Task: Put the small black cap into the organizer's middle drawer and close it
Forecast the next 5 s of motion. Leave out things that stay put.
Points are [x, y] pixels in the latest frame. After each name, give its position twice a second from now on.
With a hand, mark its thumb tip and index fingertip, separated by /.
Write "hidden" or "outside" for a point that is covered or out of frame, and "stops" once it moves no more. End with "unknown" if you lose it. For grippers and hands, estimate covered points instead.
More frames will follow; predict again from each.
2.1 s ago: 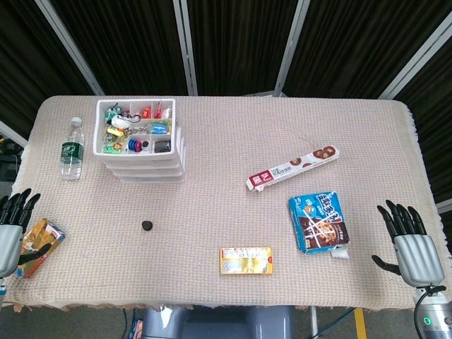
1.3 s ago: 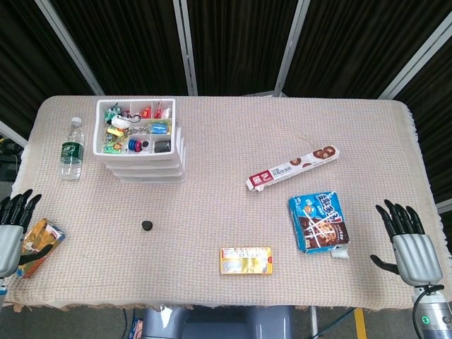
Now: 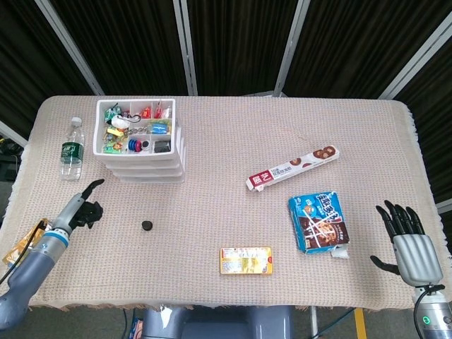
left robot hand: [99, 208]/[104, 180] [123, 196]/[129, 175] [135, 194]/[143, 176] [141, 190]/[150, 174] [145, 188]/[155, 174] [150, 188]/[161, 175] [149, 194]/[162, 183] [137, 198]/[152, 187] [121, 196]/[135, 181] [114, 193]/[124, 177] [116, 193]/[126, 184]

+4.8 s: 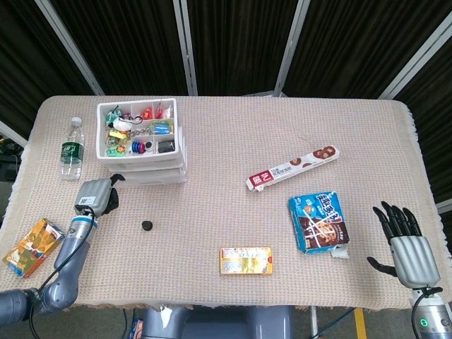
clear plastic drawer: [148, 165] [148, 170] [150, 180] [151, 183] [151, 184] [151, 184] [151, 184] [151, 183] [150, 183] stops
left robot hand: [115, 191]/[125, 179] [117, 196]/[127, 191] [117, 206]/[128, 201] [118, 207]/[130, 196] [121, 220]/[132, 189] [129, 240]/[143, 212] [144, 234]/[153, 228] [148, 231]/[157, 225] [150, 227]/[159, 221] stops

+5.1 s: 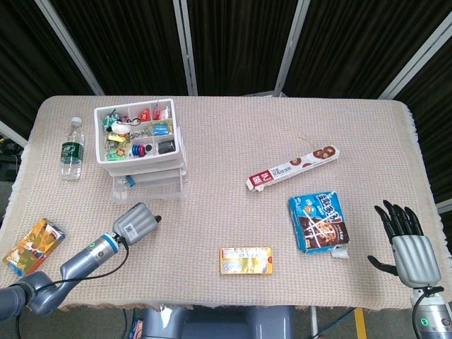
small black cap: hidden hidden hidden hidden [145, 191] [145, 191] [145, 191] [145, 191] [145, 185] [145, 172] hidden
clear plastic drawer: [148, 180] [148, 180] [148, 180] [148, 180] [148, 180] [148, 180] [148, 180] [148, 180] [147, 175] [147, 163] [145, 160]
left robot hand: [152, 225]/[160, 220] [153, 225]/[159, 221] [157, 221]/[163, 217] [155, 196]/[161, 187] [151, 193]/[158, 174] [153, 200]/[160, 186] [152, 219]/[159, 212] [142, 234]/[153, 220] [141, 219]/[151, 205] [135, 203]/[142, 188] [127, 205]/[135, 191]

